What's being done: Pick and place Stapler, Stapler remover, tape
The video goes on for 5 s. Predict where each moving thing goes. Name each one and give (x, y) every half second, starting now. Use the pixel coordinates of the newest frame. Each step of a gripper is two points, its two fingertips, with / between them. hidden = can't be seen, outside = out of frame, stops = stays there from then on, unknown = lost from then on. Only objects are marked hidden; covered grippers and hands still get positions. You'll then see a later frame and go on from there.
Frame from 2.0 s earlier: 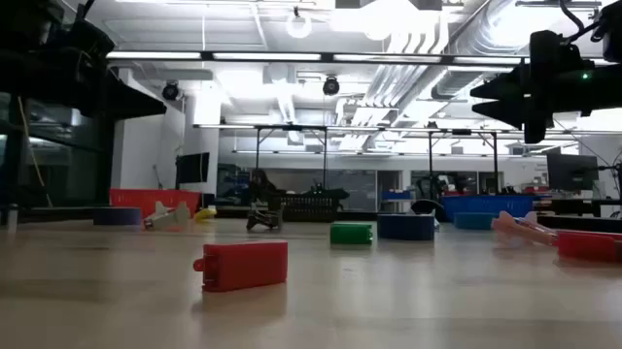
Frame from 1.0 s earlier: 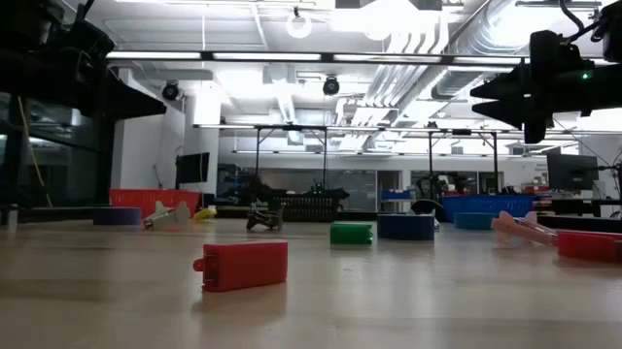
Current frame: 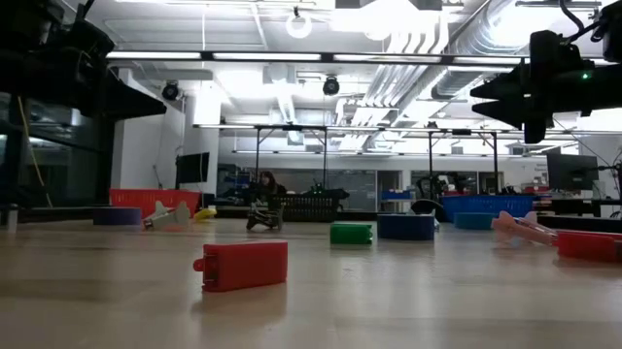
robot's right gripper: (470, 96)/(472, 109) (470, 96)/(472, 109) (470, 96)/(472, 109) (469, 96)/(471, 112) (467, 103)/(476, 117) (465, 156)/(483, 166) (469, 159)/(489, 164) (483, 186)/(502, 186) (484, 208)/(503, 206) (486, 218)/(505, 216) (488, 221)/(498, 220)

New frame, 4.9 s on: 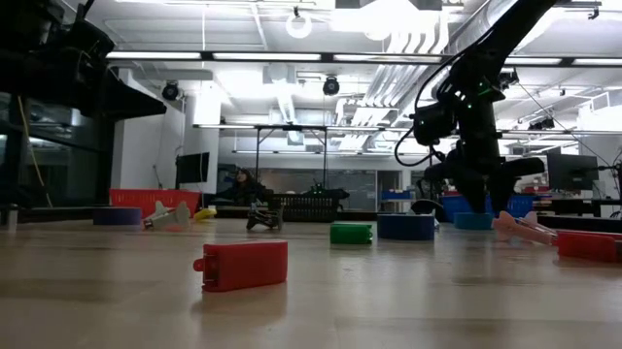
light blue tape roll: (473, 221) (474, 220) (416, 203) (357, 187) (322, 176) hidden hidden hidden hidden hidden hidden
robot's right gripper: (486, 221)/(500, 219) (487, 220)/(490, 219) (412, 167)/(414, 168) (348, 165)/(349, 165) (328, 183)/(330, 184) (328, 189)/(333, 189) (325, 186)/(335, 188) (345, 158)/(353, 159) (340, 134)/(347, 138) (356, 126)/(360, 135) (402, 185)/(408, 188)

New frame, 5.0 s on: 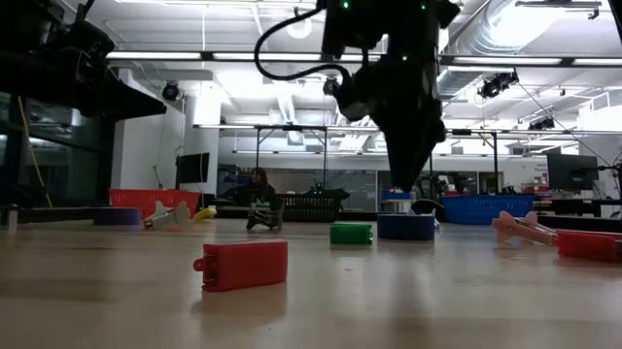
dark blue tape roll: (405, 227) (405, 227) (405, 227) (399, 202) (393, 177) (359, 142) (308, 147) (293, 175) (290, 187) hidden hidden
robot's right gripper: (402, 185)/(408, 188) (409, 207)/(409, 208) (420, 213)/(412, 213) (447, 241)/(430, 240) (439, 230)/(434, 230) (360, 142)/(359, 142) (304, 149)/(304, 149) (282, 173)/(283, 174) (280, 186)/(281, 187) (284, 195)/(286, 195) (279, 187)/(285, 189)

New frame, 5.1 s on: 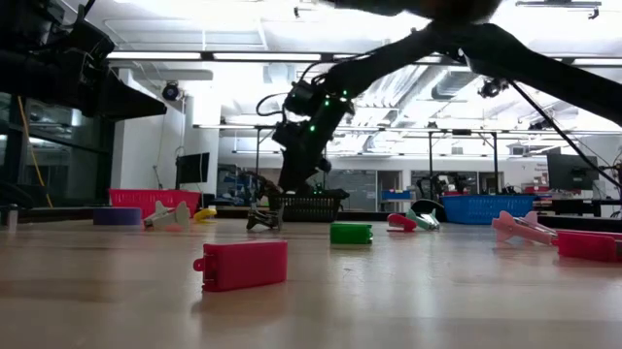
pink tape roll: hidden hidden hidden hidden hidden hidden hidden hidden hidden (545, 147) (418, 126)
robot's right gripper: (281, 182)/(288, 185) (316, 157)/(322, 162) (392, 150)/(397, 158) (551, 162)/(554, 175) outside outside outside outside outside (598, 181)/(599, 185) (404, 136)/(406, 138)

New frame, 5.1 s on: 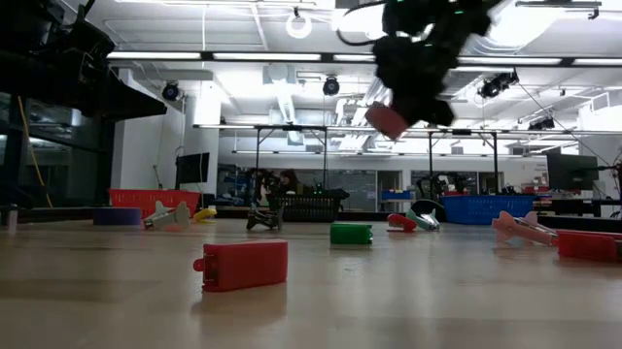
pink tape roll: (386, 120) (330, 148) (323, 174) (321, 185) hidden hidden hidden hidden hidden hidden hidden
robot's right gripper: (388, 134)/(390, 136) (333, 155)/(334, 156) (326, 177)/(328, 177) (326, 190)/(329, 191) (325, 190)/(330, 192) (325, 190)/(334, 193) (336, 172)/(345, 176) (353, 165)/(364, 169) (370, 158)/(382, 158) (412, 168)/(430, 168) (408, 200)/(441, 207)

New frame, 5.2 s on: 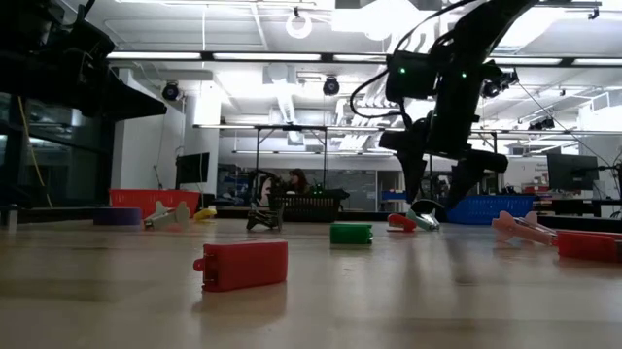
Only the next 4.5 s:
mint green staple remover: (423, 220) (423, 220) (423, 219) (424, 210) (438, 193) (465, 184) hidden hidden hidden hidden
robot's right gripper: (412, 203)/(448, 209) (406, 214)/(442, 218) (406, 223)/(436, 226) (413, 224)/(425, 226) (430, 187)/(439, 187) (467, 183)/(476, 181) (464, 200)/(474, 198) (459, 200)/(478, 197) (456, 192)/(480, 189) (431, 164)/(450, 165)

